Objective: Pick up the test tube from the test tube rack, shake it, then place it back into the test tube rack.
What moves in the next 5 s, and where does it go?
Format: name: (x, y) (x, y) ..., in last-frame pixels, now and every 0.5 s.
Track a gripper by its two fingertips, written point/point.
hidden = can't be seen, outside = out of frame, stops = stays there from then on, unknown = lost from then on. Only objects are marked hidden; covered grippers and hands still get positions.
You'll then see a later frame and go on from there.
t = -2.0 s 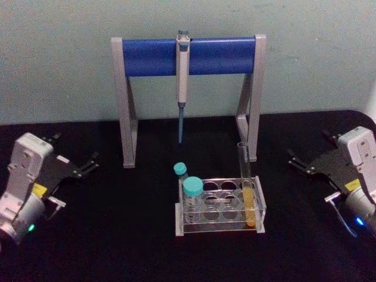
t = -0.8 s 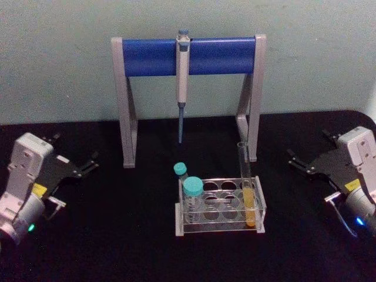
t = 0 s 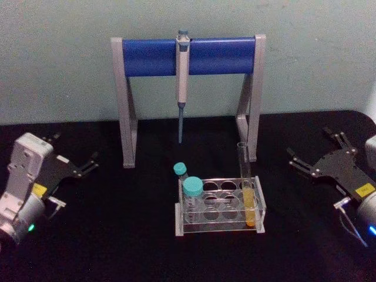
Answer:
robot's right gripper: (291, 149)/(326, 129) (280, 165)/(314, 140) (253, 172)/(282, 145) (244, 168)/(270, 144) (237, 169)/(262, 146) (233, 171)/(257, 148) (233, 171)/(257, 148) (235, 167)/(253, 151) (242, 162)/(249, 156) stops

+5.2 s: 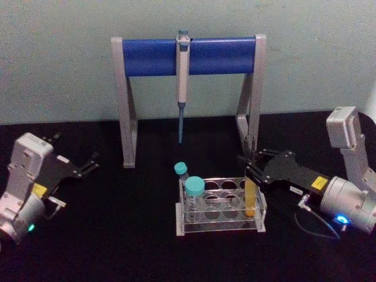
glass test tube with orange liquid: (250, 175) (256, 147) (256, 126) (244, 128) (233, 129) (242, 135) (260, 127) (241, 139) (256, 146) (247, 131) (253, 129)
robot's right gripper: (241, 157)/(247, 151) (250, 126)/(257, 120) (251, 106)/(258, 101) (245, 102)/(252, 97) (228, 109)/(235, 103) (248, 126)/(254, 120) (255, 107)/(262, 101) (232, 115)/(239, 109) (249, 132)/(255, 126) (243, 106)/(250, 100) (235, 120)/(241, 113)

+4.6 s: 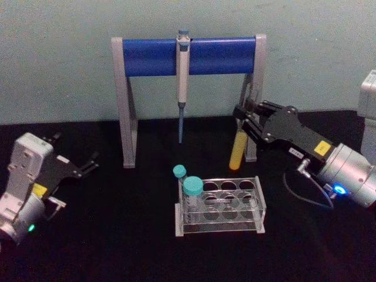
glass test tube with orange liquid: (243, 127) (256, 130) (262, 132) (244, 129) (239, 141) (252, 155) (253, 160) (255, 165) (254, 170) (252, 176) (251, 180)
robot's right gripper: (239, 106)/(246, 100) (241, 126)/(246, 119) (260, 106)/(267, 100) (238, 103)/(244, 97) (234, 121)/(240, 114) (245, 134)/(252, 127) (247, 143)/(254, 136) (248, 146)/(254, 139) (246, 149)/(252, 143) (245, 156)/(251, 150) (243, 162)/(249, 156)

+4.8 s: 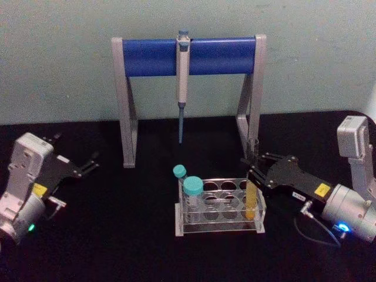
robot's right gripper: (244, 159)/(250, 154) (242, 165)/(247, 159) (241, 165)/(247, 159) (241, 165)/(247, 159) (239, 167)/(248, 158) (233, 172)/(253, 153) (232, 174)/(255, 151) (233, 166)/(257, 141) (266, 130)/(299, 110) (293, 140)/(328, 134) (289, 154)/(323, 149)

